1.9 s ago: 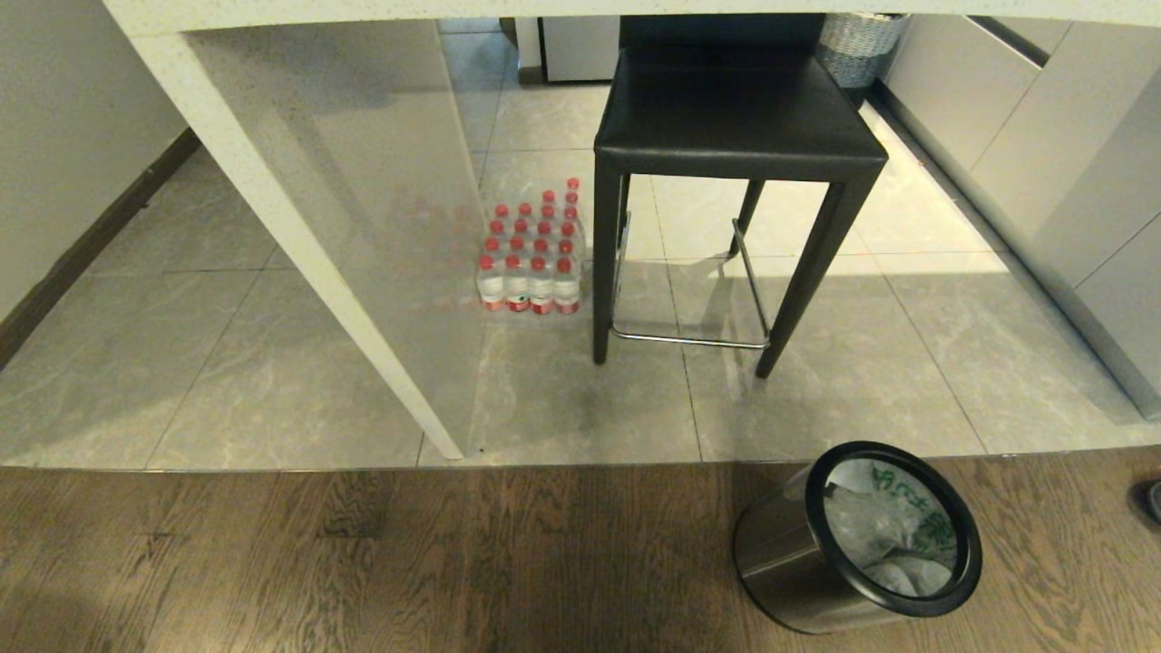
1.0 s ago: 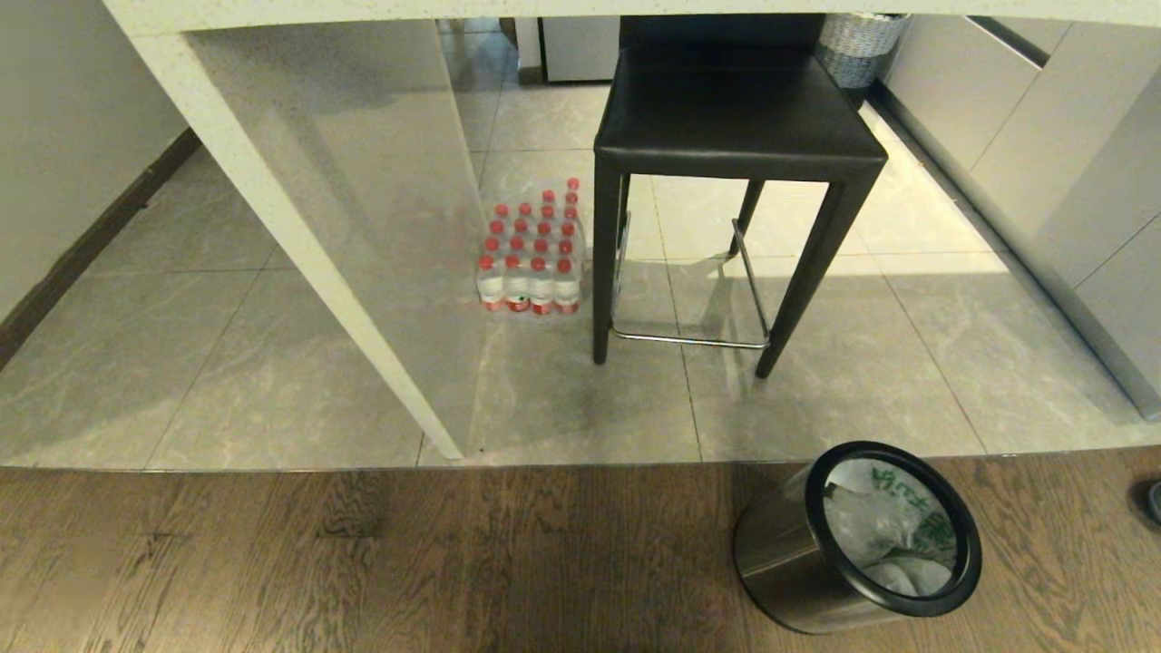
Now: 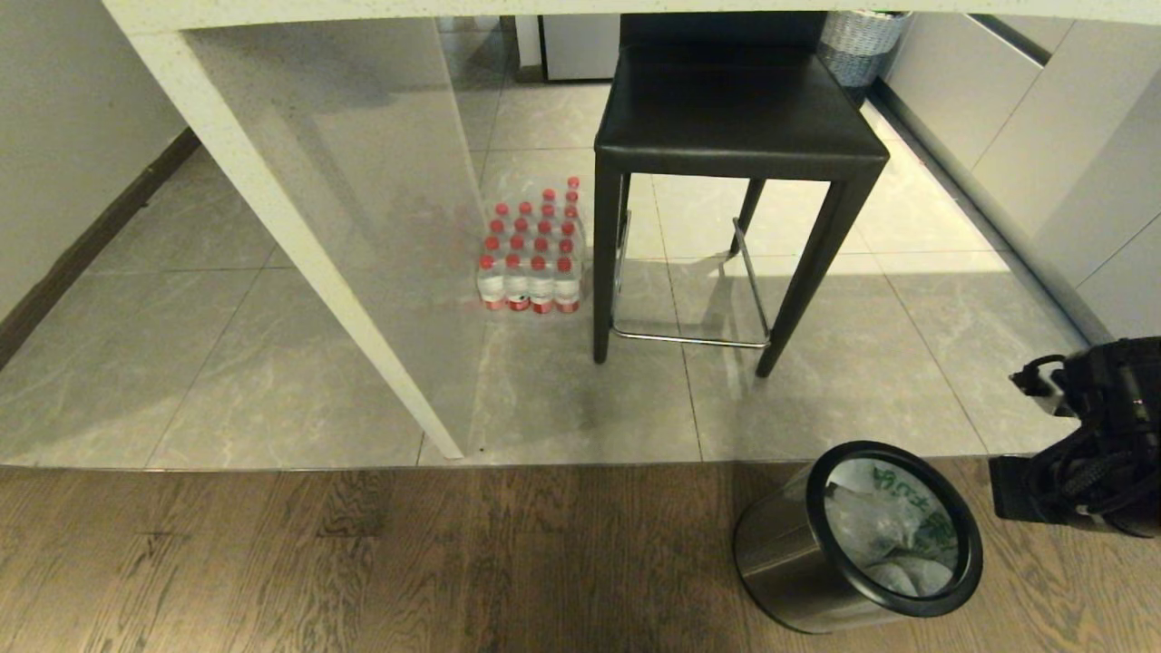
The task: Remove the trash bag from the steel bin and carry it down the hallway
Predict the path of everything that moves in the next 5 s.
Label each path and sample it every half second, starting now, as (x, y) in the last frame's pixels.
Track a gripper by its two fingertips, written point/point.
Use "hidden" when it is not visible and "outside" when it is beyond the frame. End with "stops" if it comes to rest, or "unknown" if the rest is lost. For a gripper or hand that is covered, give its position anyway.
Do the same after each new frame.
steel bin outer sleeve with black rim: (858, 537) (858, 537) (858, 537) (863, 531) (873, 517) (883, 501) (903, 482) (979, 455) (1055, 428) (1090, 436) (1110, 457)
white trash bag with green print: (889, 530) (889, 530) (889, 530) (896, 523) (901, 514) (900, 509) (900, 505) (901, 513) stops
robot's right gripper: (996, 496)/(1019, 498) (940, 502)/(1009, 508) (929, 493)/(1012, 499) (913, 491)/(998, 495) (931, 474)/(972, 475) (954, 480)/(979, 479) (996, 452)/(1020, 452) (1080, 408)/(1108, 409) outside outside outside

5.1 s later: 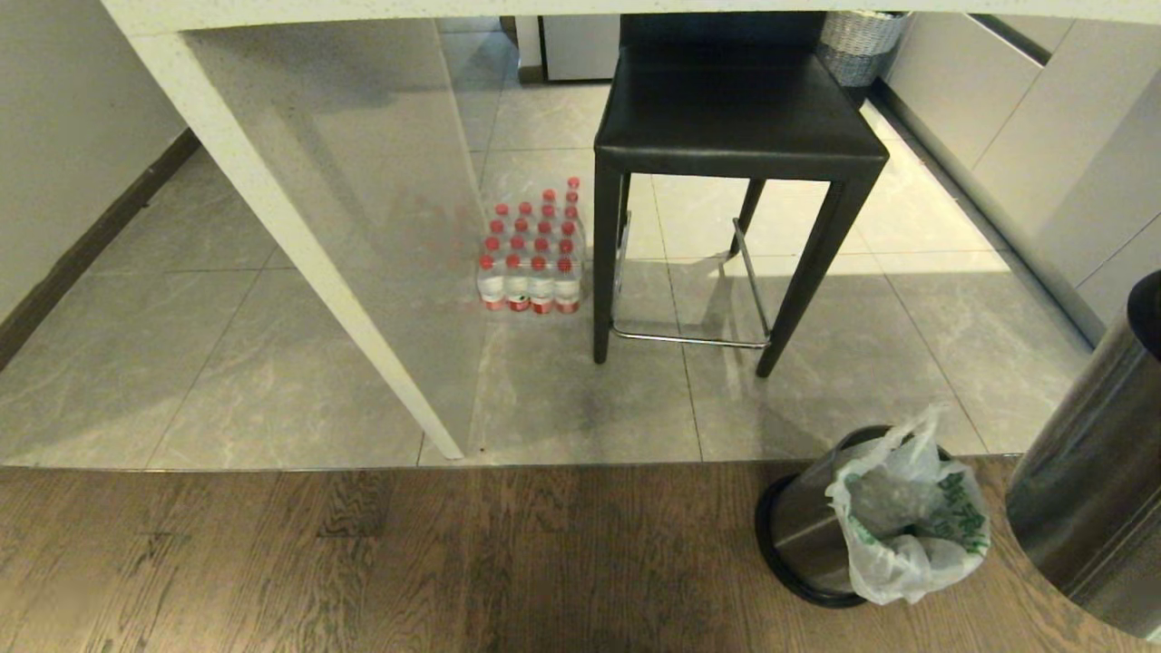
steel bin outer sleeve with black rim: (1116, 463) (1119, 479) (1108, 483) (1096, 496) (1091, 513) (1096, 536) (1099, 573) (1098, 563) stops
robot's right gripper: outside outside outside outside outside outside outside outside outside (1055, 593)/(1058, 593) (961, 599)/(972, 598)

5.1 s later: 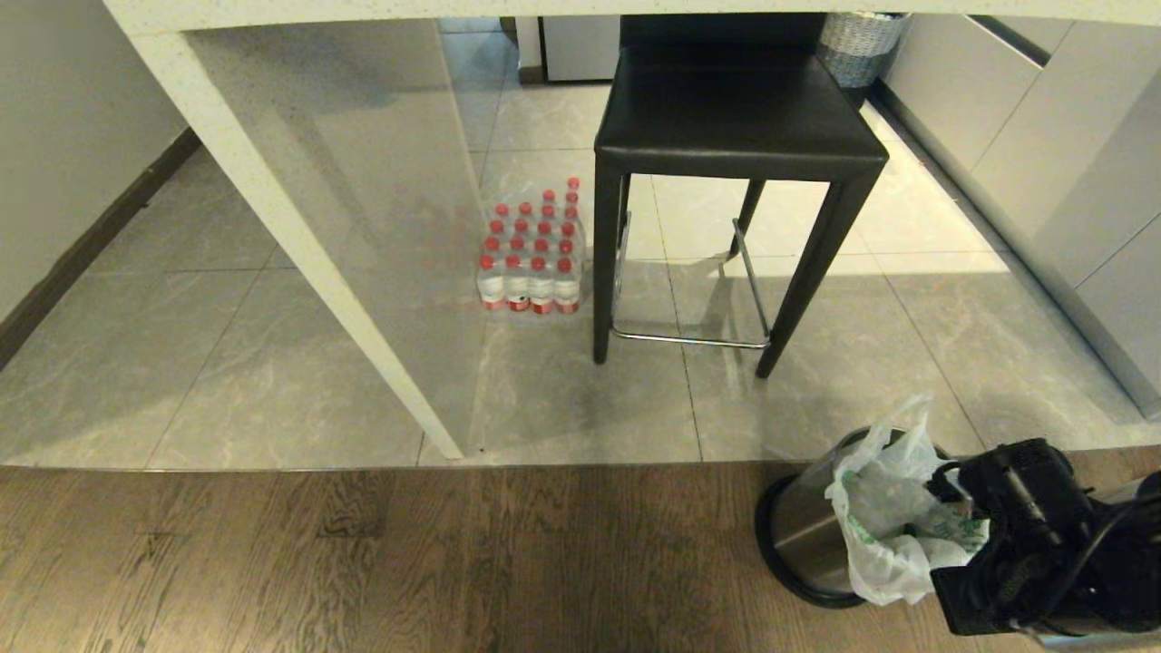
robot's right gripper: (953, 603)/(974, 600) (890, 596)/(955, 590) (879, 604)/(960, 606) (870, 567)/(955, 581) (883, 561)/(941, 571) (913, 569)/(915, 570) (922, 556)/(924, 557) (940, 525)/(943, 526) (942, 553)/(945, 554) (898, 553)/(952, 562) (876, 584)/(954, 594)

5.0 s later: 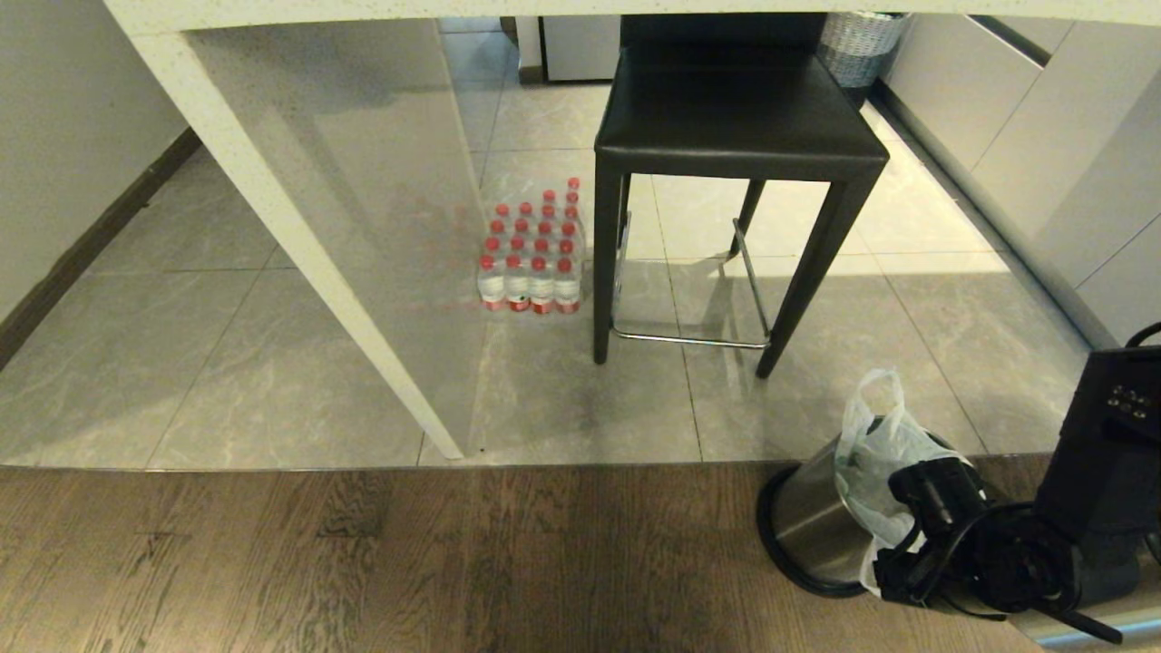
white trash bag with green print: (902, 492) (905, 492) (905, 492) (905, 492) (907, 492) (910, 495) (909, 490) (904, 474) (899, 463) (895, 456) (896, 453)
robot's right gripper: (876, 584)/(954, 594) (860, 573)/(943, 586) (859, 563)/(944, 577) (859, 552)/(945, 569) (865, 549)/(934, 563) (899, 559)/(902, 560) (904, 549)/(906, 550) (922, 527)/(925, 527) (913, 502)/(916, 502) (892, 472)/(894, 472) (901, 462)/(903, 462)

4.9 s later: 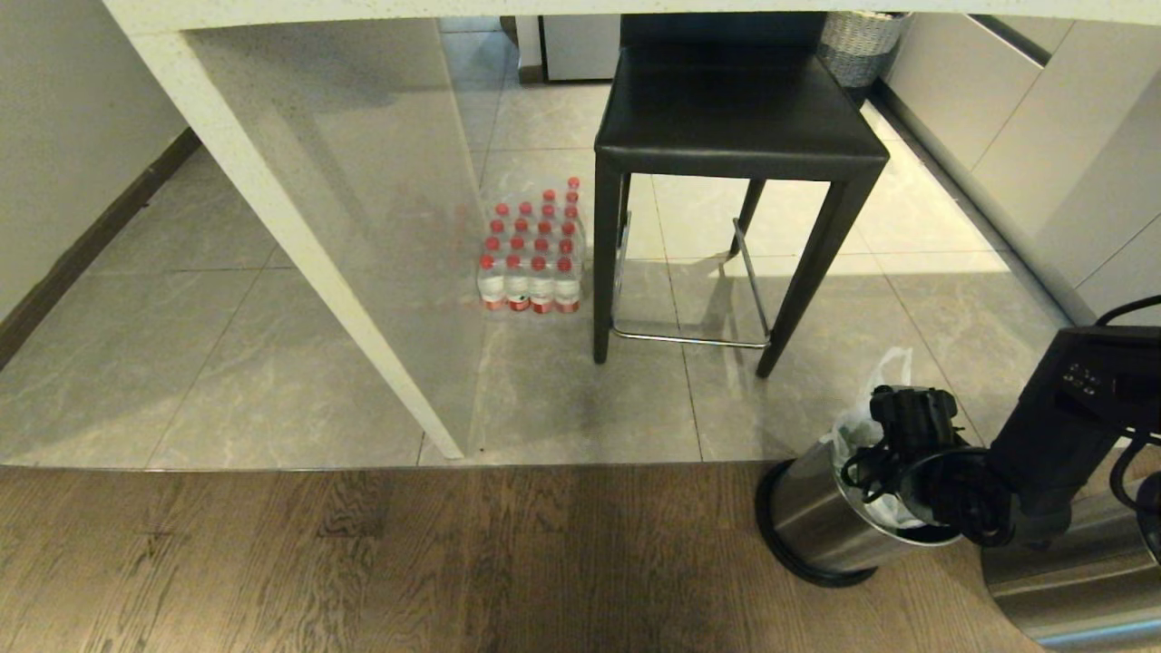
robot's right gripper: (899, 465)/(901, 465) (897, 434)/(899, 434) (892, 426)/(894, 427) (896, 423)/(898, 424) (897, 418)/(899, 418) (899, 395)/(901, 395) (898, 401)/(900, 401) (901, 405)/(903, 405) (873, 413)/(920, 416) (870, 416)/(941, 414) (868, 434)/(945, 427)

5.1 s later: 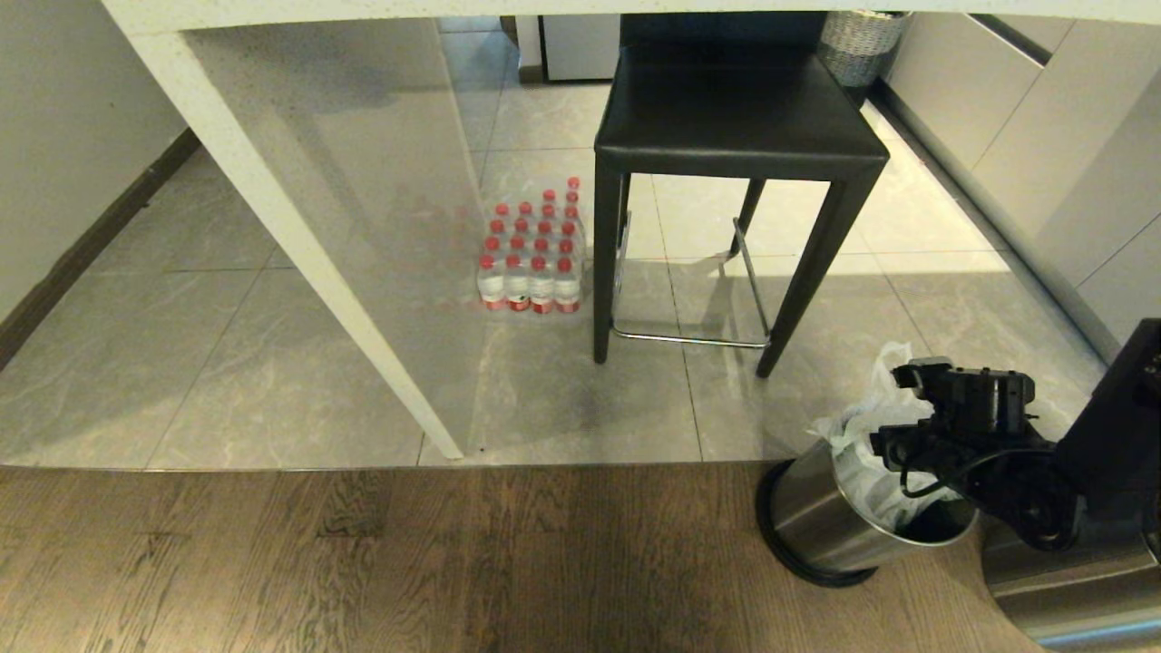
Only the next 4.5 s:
white trash bag with green print: (887, 450) (889, 453) (896, 460) (900, 470) (896, 479) (896, 479) (897, 477) (899, 469) stops
robot's right gripper: (871, 435)/(949, 428) (876, 490)/(954, 469) (886, 507)/(968, 484) (877, 443)/(960, 428) (890, 462)/(968, 434) (886, 491)/(950, 447) (874, 477)/(928, 431) (872, 456)/(926, 411) (871, 443)/(927, 404) (861, 433)/(917, 400)

